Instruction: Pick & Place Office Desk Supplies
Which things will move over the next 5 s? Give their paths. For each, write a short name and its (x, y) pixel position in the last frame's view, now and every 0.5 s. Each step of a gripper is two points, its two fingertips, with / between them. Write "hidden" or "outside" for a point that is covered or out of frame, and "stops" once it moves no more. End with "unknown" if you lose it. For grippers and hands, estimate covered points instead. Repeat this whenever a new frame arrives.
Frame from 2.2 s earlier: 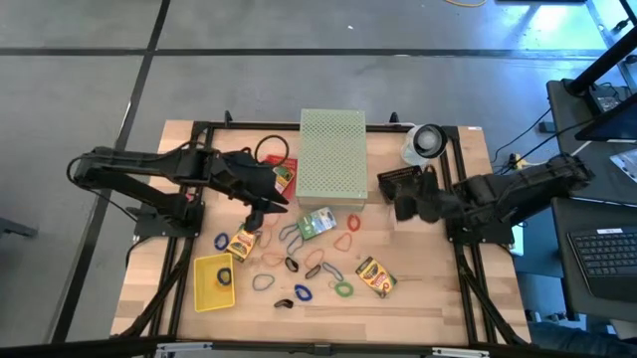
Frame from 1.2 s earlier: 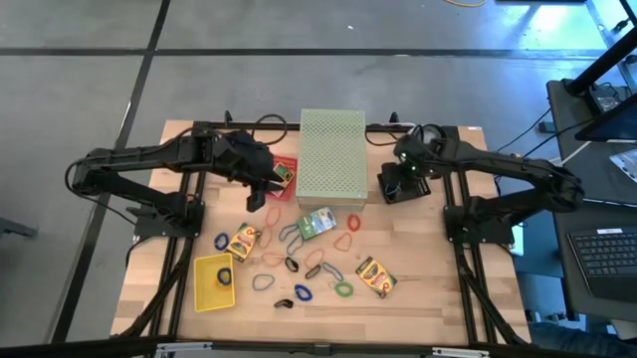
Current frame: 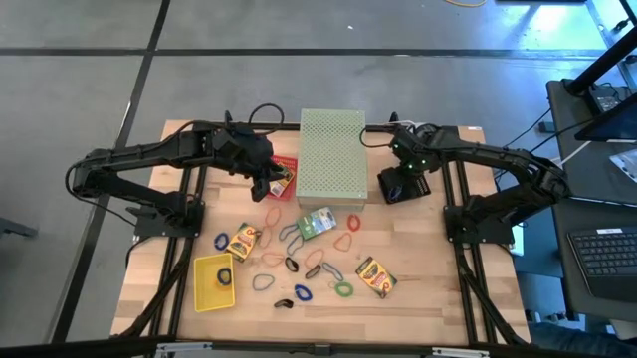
robot's right gripper: (398, 182)/(399, 181) (395, 183)/(400, 180) (385, 198)/(387, 195) (378, 232)/(378, 229) (369, 260)/(369, 257) (366, 259)/(366, 256) (367, 265)/(367, 262) (368, 267)/(368, 264) (369, 270)/(369, 262) (368, 268)/(368, 263) (363, 268)/(364, 263)

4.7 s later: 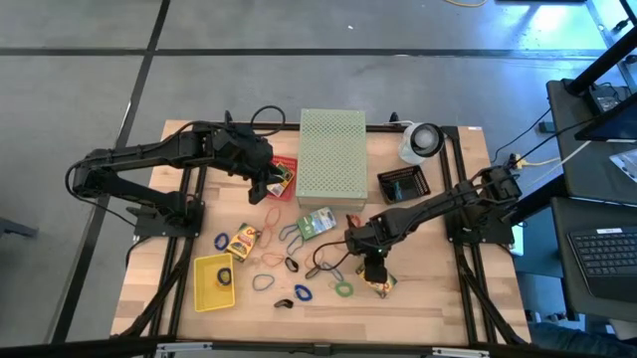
yellow crayon box: (376, 277) (377, 277) (377, 278) (378, 279) (373, 281) (374, 278) (367, 267) (361, 266) (355, 252) (355, 245) (350, 225)
robot's left gripper: (282, 174)/(283, 180) (282, 174)/(283, 180) (281, 176)/(281, 182) (281, 176)/(281, 182) (281, 176)/(281, 182) (281, 176)/(281, 182) (281, 176)/(282, 182) (281, 178)/(282, 183) (282, 178)/(283, 184) (290, 178)/(291, 184) (313, 196)/(312, 205)
robot's right gripper: (368, 269)/(368, 263) (362, 265)/(363, 260) (365, 267)/(365, 262) (367, 266)/(367, 263) (368, 265)/(368, 264) (368, 260)/(368, 260) (364, 249)/(364, 249) (359, 247)/(359, 247) (359, 241)/(359, 241) (361, 236)/(361, 236) (353, 221)/(353, 221)

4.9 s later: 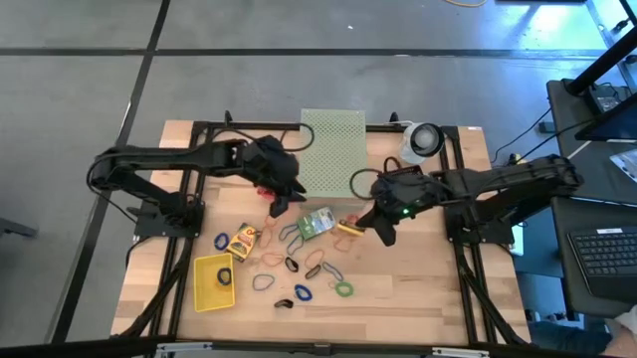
yellow crayon box: (351, 227) (343, 219) (340, 216) (354, 223) (368, 229) stops
robot's left gripper: (307, 194)/(307, 201) (322, 204)/(319, 215) (327, 197)/(324, 209) (327, 199)/(324, 211) (325, 201)/(322, 212) (323, 200)/(321, 212) (322, 200)/(320, 212) stops
robot's right gripper: (355, 224)/(355, 224) (349, 213)/(349, 213) (344, 200)/(344, 200) (344, 202)/(344, 202) (356, 214)/(356, 213) (382, 237)/(384, 232) (390, 247)/(392, 241) (384, 249)/(384, 244) stops

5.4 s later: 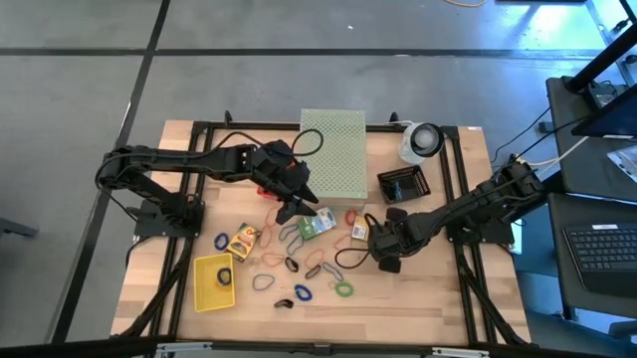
yellow crayon box: (370, 231) (370, 231) (369, 231) (368, 231) (368, 229) (368, 228) (367, 228) (367, 228) (366, 227) (361, 226) (351, 227)
robot's right gripper: (382, 249)/(384, 236) (383, 250)/(385, 237) (383, 248)/(383, 247) (383, 257)/(384, 250) (379, 252)/(383, 242) (379, 246)/(381, 239) (378, 243)/(381, 235) (380, 241)/(381, 234) (378, 238)/(379, 234) (377, 234)/(377, 234) (371, 240)/(371, 240)

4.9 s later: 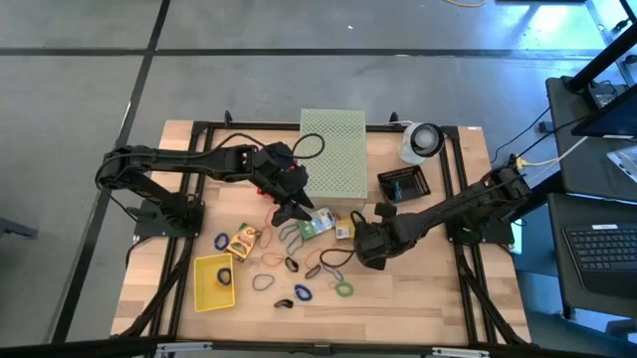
yellow crayon box: (352, 228) (343, 224) (334, 219) (327, 215) (322, 214) (318, 215) (304, 199) (287, 178) (281, 174) stops
red hair tie: (340, 219) (340, 226) (340, 233) stops
robot's left gripper: (313, 208)/(311, 219) (310, 211)/(308, 223) (312, 215)/(307, 230) (315, 211)/(311, 229) (319, 207)/(317, 220) (319, 214)/(319, 215) (306, 201)/(306, 202) (279, 174)/(280, 175) (274, 176)/(275, 176) (275, 172)/(276, 172) (280, 173)/(281, 174)
robot's right gripper: (371, 237)/(371, 237) (367, 243)/(367, 243) (350, 236)/(350, 236) (343, 225)/(343, 225) (339, 217)/(339, 217) (339, 219)/(339, 219) (336, 216)/(340, 206) (352, 176)/(358, 166) (371, 165)/(376, 158) stops

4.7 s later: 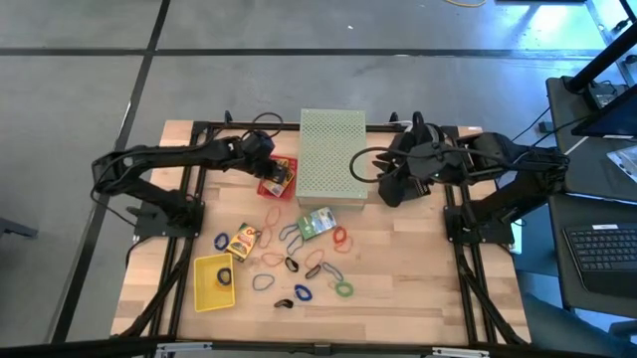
orange rubber band: (343, 243) (343, 243) (343, 243) (343, 243) (343, 243) hidden hidden hidden hidden (349, 248) (358, 255)
robot's left gripper: (279, 172)/(279, 173) (279, 173)/(281, 174) (277, 170)/(284, 172) (266, 160)/(274, 163) (286, 158)/(289, 165) (294, 191)/(294, 198) (289, 193)/(288, 201) (287, 197)/(286, 205) (286, 199)/(285, 207) stops
robot's right gripper: (374, 162)/(377, 157) (375, 165)/(378, 160) (376, 167)/(379, 161) (376, 174)/(378, 169) (352, 232)/(352, 227) (346, 233)/(348, 229) (343, 238)/(346, 235) (338, 234)/(342, 230) (339, 236)/(344, 232) (343, 235)/(343, 235) (343, 239)/(343, 239)

